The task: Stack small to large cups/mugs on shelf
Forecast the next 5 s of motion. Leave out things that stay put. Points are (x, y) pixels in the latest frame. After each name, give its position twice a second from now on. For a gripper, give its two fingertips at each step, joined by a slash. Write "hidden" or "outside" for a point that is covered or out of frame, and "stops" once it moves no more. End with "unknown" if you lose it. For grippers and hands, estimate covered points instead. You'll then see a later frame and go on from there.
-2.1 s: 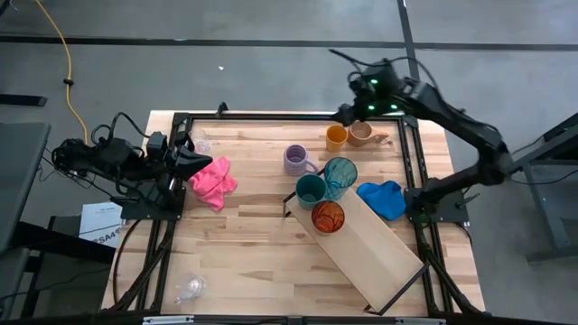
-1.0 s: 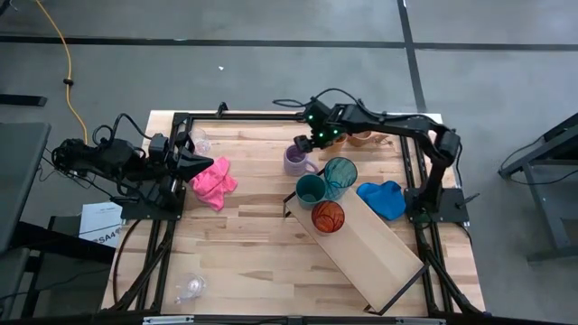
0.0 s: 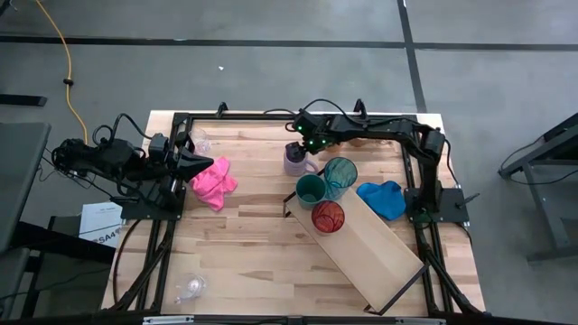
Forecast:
purple ribbed mug: (297, 161) (296, 162) (288, 144) (317, 126) (346, 130) (351, 135) (354, 137) (386, 154) (388, 194) (364, 206) (359, 209)
robot's left gripper: (215, 162)/(215, 162) (215, 162)/(215, 162) (215, 162)/(215, 162) (214, 161)/(214, 162) (242, 147)/(242, 147) (248, 137)/(248, 137) stops
robot's right gripper: (295, 154)/(306, 151) (300, 152)/(301, 152) (295, 133)/(296, 133) (331, 117)/(331, 116) (367, 114)/(367, 114) (363, 123)/(363, 122) (363, 123)/(363, 123) (395, 134)/(395, 134) (389, 187)/(389, 186) (368, 197)/(368, 197) (362, 195)/(362, 195)

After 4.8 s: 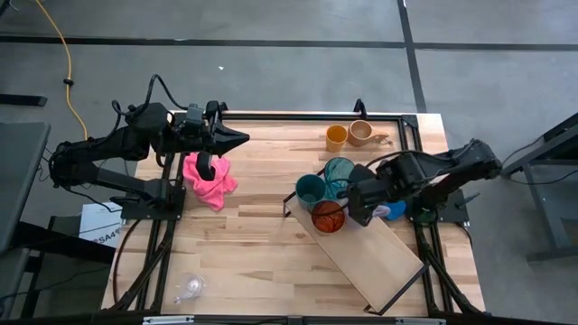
robot's left gripper: (249, 137)/(249, 137) (249, 137)/(249, 137) (249, 137)/(249, 137) (249, 137)/(249, 137) (249, 137)/(249, 137) (249, 139)/(249, 139) (250, 149)/(250, 149) (244, 156)/(244, 156) (234, 145)/(233, 151) (236, 141)/(235, 154) (240, 132)/(248, 137)
robot's right gripper: (362, 197)/(363, 197) (361, 196)/(361, 196) (360, 198)/(361, 196) (358, 200)/(363, 194) (370, 200)/(374, 191) (396, 180)/(398, 171) (383, 168)/(381, 159) (376, 163)/(375, 153) (374, 155)/(375, 145) stops

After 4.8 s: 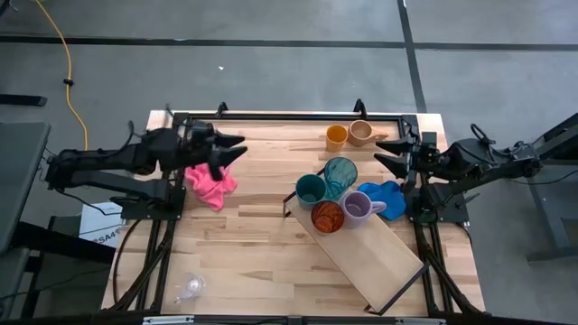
clear glass mug: hidden (201, 144) (201, 144) (201, 144) (201, 144) (201, 145) (208, 137) (243, 142) (282, 153) (291, 160) (293, 162)
robot's left gripper: (245, 138)/(248, 147) (209, 130)/(220, 134) (201, 137)/(212, 139) (202, 138)/(213, 140) (204, 140)/(214, 142) (209, 142)/(210, 142) (217, 133)/(217, 133) (261, 131)/(261, 131) (292, 153)/(292, 153) (298, 161)/(298, 161) (299, 166)/(299, 166)

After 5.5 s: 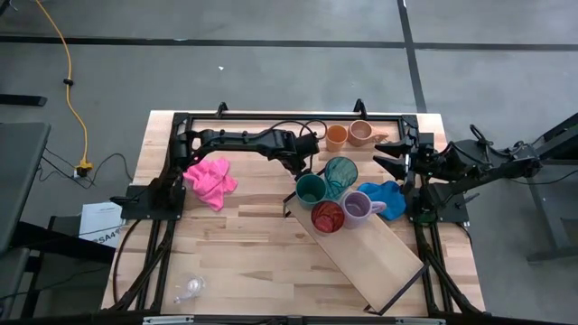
robot's left gripper: (299, 167)/(299, 167) (296, 163)/(302, 172) (295, 156)/(302, 166) (282, 146)/(289, 158) (267, 120)/(275, 132) (235, 105)/(242, 118) (215, 139)/(210, 153) (205, 138)/(199, 152) stops
robot's right gripper: (373, 158)/(374, 148) (373, 158)/(374, 148) (373, 158)/(374, 148) (373, 158)/(374, 148) (373, 158)/(374, 148) (373, 158)/(374, 148) (372, 155)/(374, 146) (368, 142)/(372, 136) (338, 120)/(344, 118) (306, 140)/(314, 139) (298, 158)/(306, 158)

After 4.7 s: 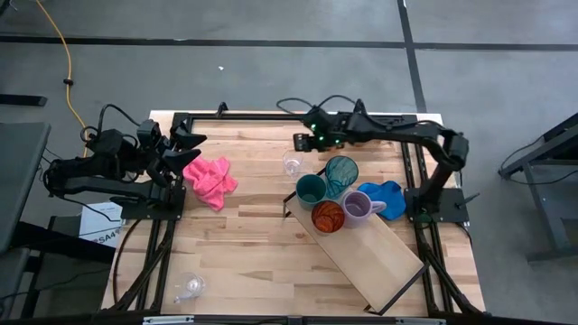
clear glass mug: (293, 162) (293, 162) (293, 162) (293, 162) (287, 129) (330, 126) (349, 135) (350, 152) (352, 169) (369, 209) (383, 241)
robot's left gripper: (207, 138)/(202, 151) (207, 138)/(202, 151) (207, 138)/(202, 151) (207, 138)/(202, 151) (208, 135)/(203, 147) (220, 133)/(215, 144) (272, 142)/(271, 160) (276, 141)/(275, 159) (276, 142)/(275, 160) (275, 141)/(274, 159) (258, 129)/(258, 148)
robot's right gripper: (301, 148)/(310, 148) (297, 159)/(305, 159) (298, 160)/(305, 160) (299, 158)/(300, 158) (296, 124)/(296, 124) (350, 114)/(350, 114) (355, 129)/(355, 129) (354, 135)/(354, 135) (357, 155)/(357, 155) (385, 221)/(385, 221) (382, 233)/(382, 233)

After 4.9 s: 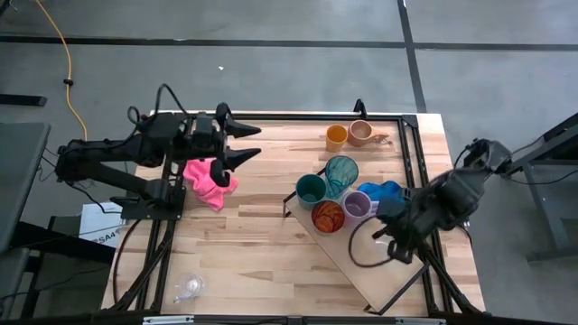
clear glass mug: (383, 241) (381, 241) (380, 241) (377, 241) (374, 240) stops
robot's left gripper: (261, 131)/(261, 149) (255, 128)/(255, 146) (255, 128)/(255, 146) (251, 126)/(249, 144) (248, 125)/(246, 142) (239, 121)/(236, 139) (239, 121)/(237, 139) (239, 121)/(237, 139) (240, 122)/(238, 140) (240, 116)/(239, 131) (234, 134)/(231, 150)
robot's right gripper: (388, 234)/(388, 234) (375, 237)/(375, 237) (391, 229)/(391, 229) (388, 228)/(388, 228) (386, 225)/(386, 225) (384, 225)/(385, 224) (378, 225)/(380, 222) (377, 227)/(379, 225) (383, 202)/(387, 193) (399, 134)/(407, 125) (396, 138)/(404, 130)

